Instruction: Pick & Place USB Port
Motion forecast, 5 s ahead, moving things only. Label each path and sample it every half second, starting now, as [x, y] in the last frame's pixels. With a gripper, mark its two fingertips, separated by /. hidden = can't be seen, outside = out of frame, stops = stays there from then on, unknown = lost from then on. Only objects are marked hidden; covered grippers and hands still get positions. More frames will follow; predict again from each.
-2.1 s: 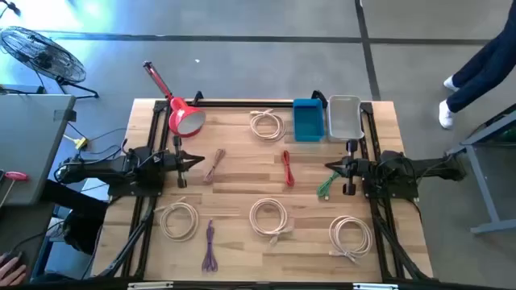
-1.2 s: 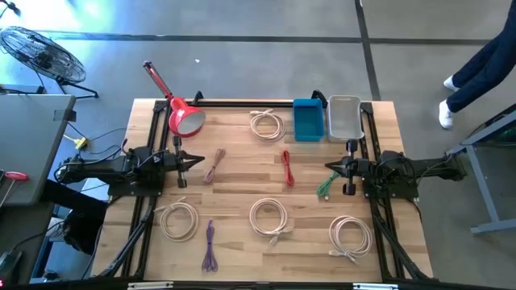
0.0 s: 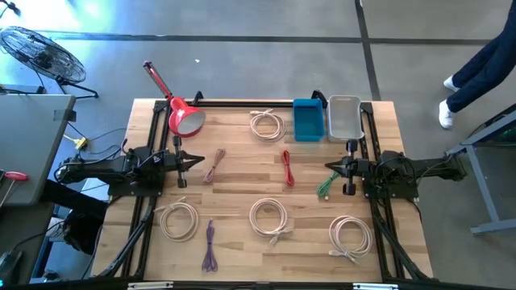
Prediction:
robot's left gripper: [205, 160]/[205, 160] [205, 160]/[205, 160] [205, 160]/[205, 160] [205, 159]/[205, 159] [204, 155]/[204, 155] [204, 155]/[205, 160] [204, 153]/[205, 162] [205, 157]/[205, 167] stops
robot's right gripper: [325, 165]/[325, 165] [326, 161]/[326, 161] [328, 160]/[328, 160] [326, 159]/[326, 159] [326, 154]/[326, 153] [316, 163]/[317, 157] [304, 166]/[307, 159] [287, 173]/[290, 166] stops

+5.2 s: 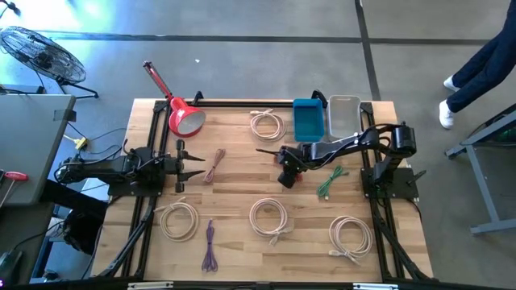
red bundled cable: [288, 168] [288, 168] [297, 141] [306, 117] [306, 117] hidden hidden [306, 122] stops
robot's left gripper: [205, 163]/[205, 172] [205, 165]/[205, 174] [205, 165]/[205, 175] [205, 165]/[205, 174] [205, 165]/[205, 175] [205, 165]/[205, 175] [204, 157]/[205, 167] [222, 148]/[222, 158] [242, 130]/[241, 139] [259, 122]/[256, 130] [258, 134]/[255, 141]
robot's right gripper: [285, 170]/[287, 167] [286, 170]/[286, 169] [292, 148]/[293, 147] [307, 112]/[308, 111] [302, 119]/[303, 119] [295, 123]/[302, 118] [281, 131]/[284, 124] [280, 163]/[277, 153] [303, 186]/[296, 174] [311, 191]/[306, 178] [310, 193]/[305, 181]

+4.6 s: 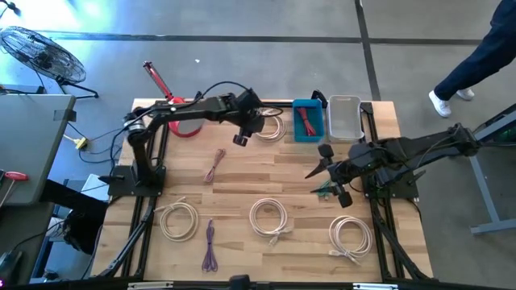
white coiled cable: [267, 126] [268, 126] [268, 126] [266, 124] [263, 121] [268, 127] [274, 135] [281, 143] [283, 150] [285, 157] [286, 158]
robot's left gripper: [259, 125]/[256, 132] [259, 135]/[255, 142] [261, 132]/[258, 139] [258, 135]/[257, 138] [254, 134]/[253, 134] [259, 139]/[259, 139] [267, 154]/[267, 155] [268, 159]/[268, 159] [270, 172]/[270, 172] [272, 170]/[271, 171] [272, 165]/[270, 168]
robot's right gripper: [311, 192]/[306, 179] [310, 193]/[305, 181] [308, 196]/[304, 184] [307, 197]/[302, 186] [305, 194]/[301, 182] [300, 172]/[300, 160] [297, 168]/[298, 156] [287, 162]/[289, 151] [284, 156]/[287, 146] [285, 154]/[286, 151] [291, 149]/[291, 149]

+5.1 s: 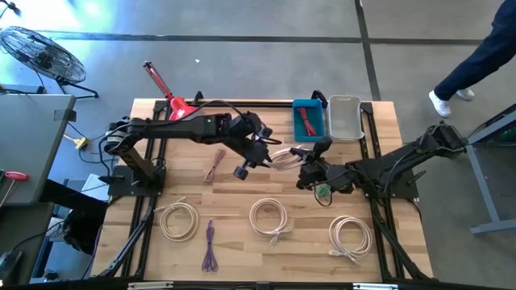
white coiled cable: [286, 158] [312, 141] [323, 122] [335, 103] [346, 84] [351, 106] [349, 114] [347, 122] [343, 125] stops
robot's left gripper: [271, 163]/[269, 167] [258, 154]/[256, 160] [250, 164]/[247, 170] [247, 160]/[244, 167] [245, 160]/[242, 166] [242, 159]/[239, 165] stops
robot's right gripper: [291, 150]/[291, 149] [318, 134]/[318, 134] [355, 97]/[355, 97] [346, 86]/[346, 86] [355, 81]/[356, 81] [355, 99]/[355, 99] [356, 106]/[357, 106] [352, 115]/[352, 114] [346, 119]/[347, 118] [345, 120]/[348, 117] [352, 117]/[359, 110]

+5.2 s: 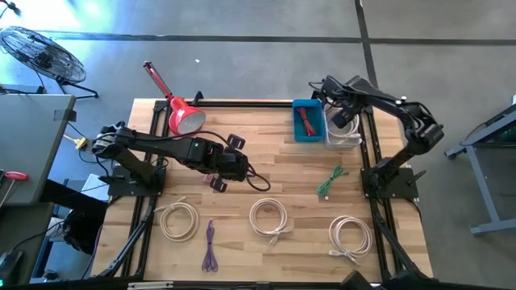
green bundled cable: [331, 183] [331, 183] [331, 183] [331, 183] hidden hidden hidden hidden hidden hidden [308, 119]
robot's left gripper: [240, 159]/[237, 165] [222, 151]/[220, 157] [220, 153]/[217, 159] [220, 159]/[217, 165] [212, 165]/[209, 171] [210, 171]/[207, 177] [212, 173]/[208, 179] [215, 174]/[211, 180] [216, 163]/[213, 169] [213, 151]/[211, 157] [210, 160]/[208, 166]
robot's right gripper: [356, 113]/[364, 107] [343, 127]/[349, 120] [335, 157]/[336, 147] [332, 177]/[331, 166] [330, 183]/[327, 173] [334, 186]/[331, 176] [330, 190]/[328, 181] [324, 184]/[323, 181] [309, 169]/[309, 169] [293, 128]/[293, 128] [299, 110]/[299, 110]

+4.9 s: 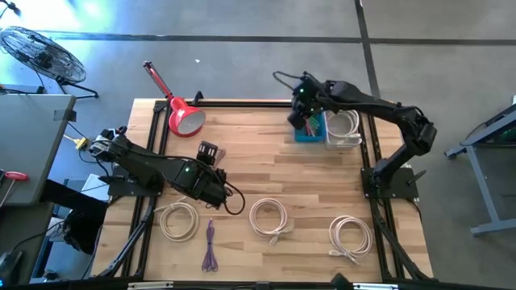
robot's left gripper: [210, 158]/[208, 165] [210, 160]/[207, 167] [210, 159]/[208, 166] [200, 182]/[197, 189] [188, 204]/[185, 211] [177, 200]/[172, 204] [182, 203]/[178, 209] [188, 204]/[185, 210] [190, 208]/[186, 214] [187, 204]/[184, 210] [188, 203]/[187, 206]
robot's right gripper: [300, 110]/[300, 110] [303, 116]/[304, 116] [302, 119]/[308, 115] [285, 116]/[289, 109] [275, 139]/[277, 131] [271, 156]/[271, 147] [268, 161]/[268, 152] [268, 168]/[268, 159] [269, 180]/[268, 170] stops

